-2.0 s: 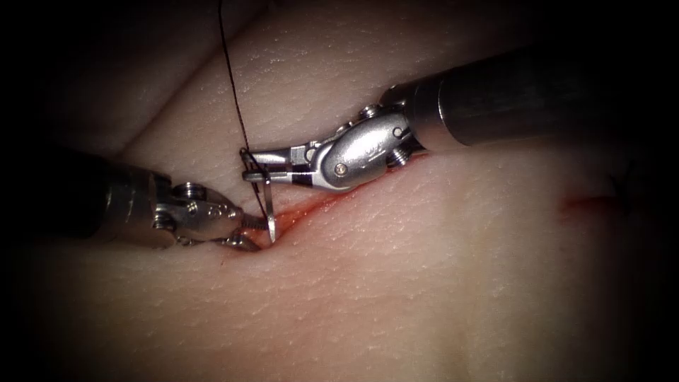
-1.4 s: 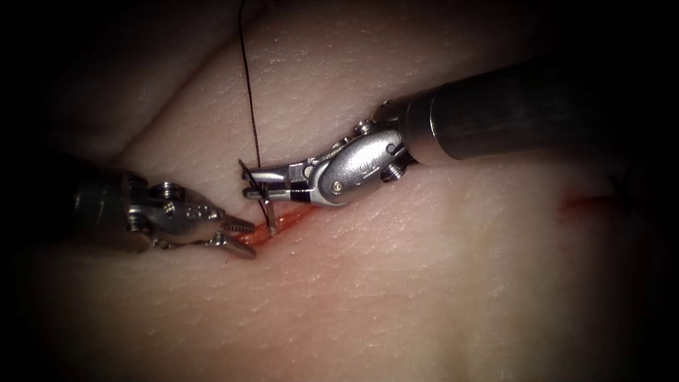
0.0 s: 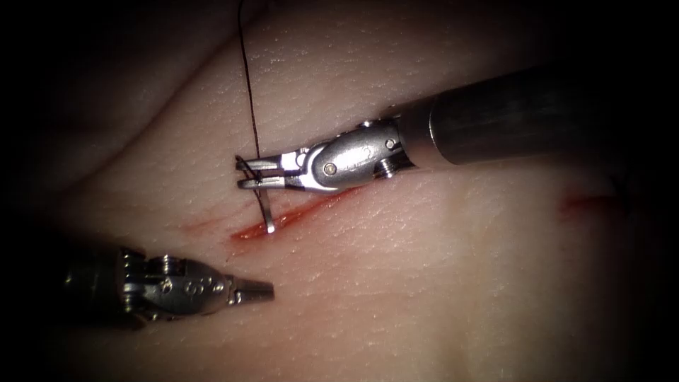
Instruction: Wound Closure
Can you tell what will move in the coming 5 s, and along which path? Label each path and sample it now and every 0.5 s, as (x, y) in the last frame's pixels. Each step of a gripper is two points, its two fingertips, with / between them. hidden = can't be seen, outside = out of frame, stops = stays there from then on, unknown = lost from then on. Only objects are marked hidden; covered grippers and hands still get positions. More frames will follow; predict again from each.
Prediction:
curved suture needle: (262, 197) (262, 196) (265, 191) (264, 188) (264, 188) (264, 190) (265, 192) (265, 199) (265, 209) (266, 215) (266, 218)
left gripper: (273, 286)/(274, 296) (289, 293)/(290, 302) (286, 292)/(287, 303) (284, 284)/(285, 294) (284, 279)/(285, 289) (283, 278)/(284, 288) (282, 277)/(283, 288) (278, 278)/(279, 288) (272, 281)/(273, 291) stops
right gripper: (237, 164)/(239, 185) (237, 160)/(240, 180) (242, 150)/(242, 168) (241, 143)/(241, 161) (240, 140)/(240, 157) (240, 137)/(240, 154) (241, 135)/(240, 151) (238, 141)/(237, 158) (234, 154)/(233, 170) (233, 160)/(233, 175) (233, 168)/(233, 182)

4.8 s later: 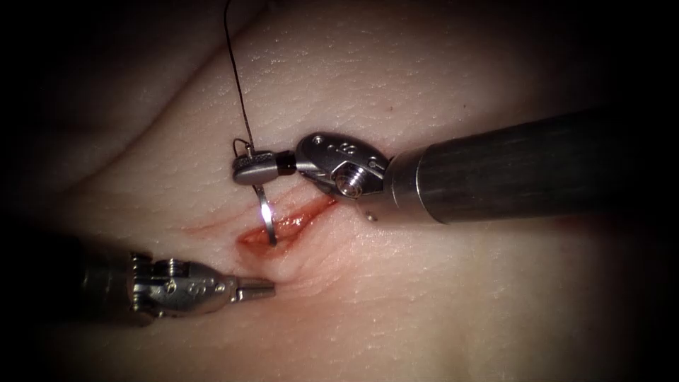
curved suture needle: (266, 215) (266, 223) (271, 229) (275, 253) (279, 266) (279, 241) (282, 234) (285, 227) (278, 223) (287, 253) (282, 284)
black suture thread: (243, 111) (245, 114) (248, 117) (249, 124) (248, 132) (245, 144) (246, 151) (248, 152) (244, 159) (247, 152) (247, 133)
left gripper: (275, 283)/(275, 293) (275, 288)/(276, 296) (275, 290)/(276, 297) (273, 288)/(274, 295) (271, 285)/(272, 293) (269, 276)/(271, 293) (281, 248)/(291, 304) (301, 261)/(306, 289) (295, 253)/(299, 272) (301, 271)/(304, 286) (294, 290)/(293, 306)
right gripper: (233, 163)/(233, 177) (231, 175)/(231, 189) (238, 186)/(238, 198) (240, 214)/(241, 227) (243, 226)/(245, 243) (252, 179)/(258, 210) (276, 155)/(282, 184) (286, 152)/(293, 180) (316, 160)/(324, 190) (329, 171)/(338, 201) (313, 210)/(327, 251)

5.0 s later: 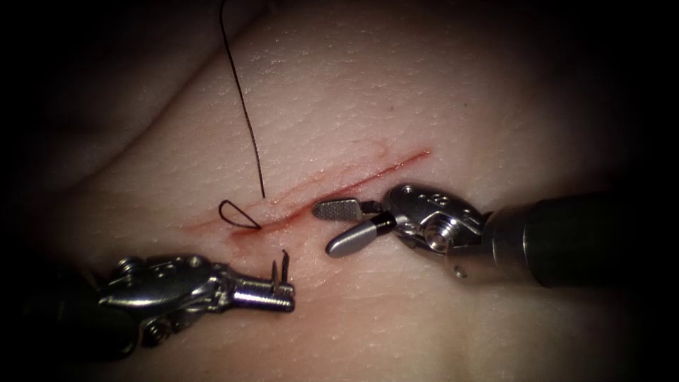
curved suture needle: (282, 284) (271, 304) (258, 323) (240, 304) (214, 243) (188, 214) (187, 215) stops
black suture thread: (247, 133) (249, 132) (251, 134) (254, 144) (252, 155) (244, 157) (245, 155) (245, 155) (246, 155) (246, 155) (247, 162)
left gripper: (294, 290)/(293, 306) (277, 313)/(276, 331) (260, 336)/(256, 357) (242, 330)/(238, 356) (217, 291)/(219, 322) (190, 272)/(195, 305) (188, 280)/(193, 315) (187, 282)/(192, 317) (187, 279)/(191, 314) (187, 277)/(191, 311) (186, 276)/(190, 307)
right gripper: (313, 210)/(327, 251) (290, 215)/(300, 259) (277, 220)/(285, 266) (279, 222)/(286, 270) (284, 220)/(291, 268) (288, 215)/(295, 264) (267, 210)/(271, 261) (258, 213)/(262, 256) (260, 221)/(261, 250) (261, 229)/(261, 244) (272, 251)/(272, 262)

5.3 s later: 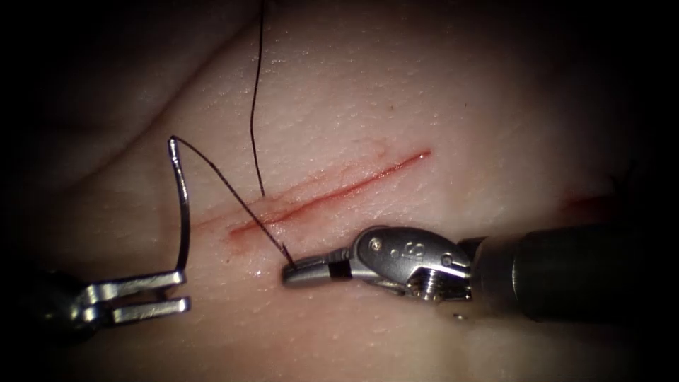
curved suture needle: (181, 223) (155, 265) (63, 251) (36, 237) (60, 229) (86, 240) (102, 261) (99, 254) stops
black suture thread: (247, 170) (243, 223) (216, 193) (215, 186) (218, 186) (228, 207) (232, 240) (221, 243) (220, 242) (219, 239) (223, 234)
left gripper: (185, 277)/(189, 305) (155, 324)/(159, 350) (64, 309)/(69, 336) (39, 290)/(44, 316) (65, 278)/(70, 303) (93, 289)/(98, 313) (108, 312)/(114, 336) (105, 304)/(110, 327) stops
right gripper: (282, 271)/(283, 281) (248, 363)/(248, 375) (260, 267)/(265, 330) (279, 240)/(279, 292) (285, 260)/(285, 285) (289, 272)/(289, 281) outside (311, 277)/(312, 346) (300, 226)/(301, 289) (278, 220)/(279, 271) (293, 254)/(294, 268)

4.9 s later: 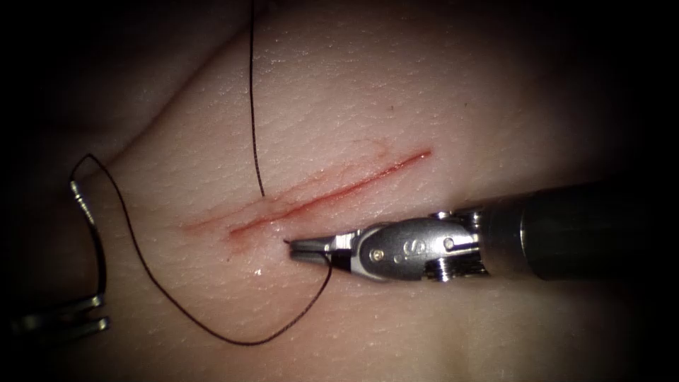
curved suture needle: (97, 250) (103, 254) (109, 258) stops
black suture thread: (223, 230) (223, 248) (224, 265) (221, 265) (223, 265) (221, 269) (216, 275) (212, 274) (209, 274) (208, 274) (219, 275)
left gripper: (103, 300)/(108, 324) (110, 304)/(115, 327) (117, 308)/(122, 331) (116, 309)/(121, 333) (113, 312)/(118, 335) (113, 313)/(119, 336) (117, 313)/(121, 336) (116, 312)/(120, 336) (109, 312)/(114, 336) (106, 314)/(110, 337) (113, 314)/(117, 338)
right gripper: (290, 245)/(291, 256) (308, 291)/(306, 319) (326, 337)/(321, 381) (285, 241)/(283, 302) (283, 246)/(283, 266) (308, 279)/(308, 289) outside (304, 263)/(308, 329) (287, 235)/(290, 296) (279, 240)/(280, 262) (325, 326)/(325, 336)

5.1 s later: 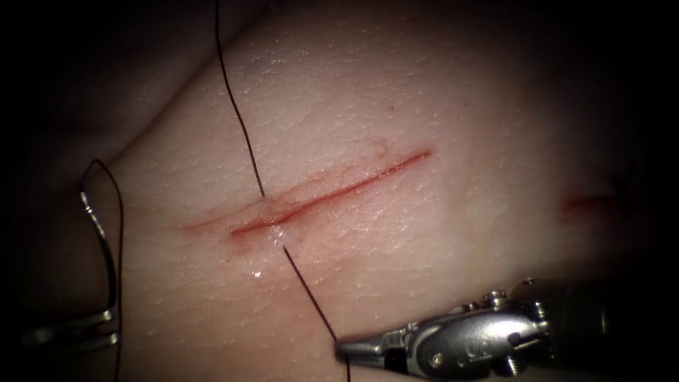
black suture thread: (222, 276) (215, 276) (225, 274) (225, 274) (226, 275) (223, 276) (219, 276) (223, 276) (233, 276) (238, 276) (240, 276)
right gripper: (336, 345)/(336, 355) outside (313, 291)/(320, 358) (281, 232)/(288, 292) (273, 243)/(277, 271) outside outside outside (296, 216)/(301, 279) (274, 215)/(277, 253) (269, 239)/(271, 249)

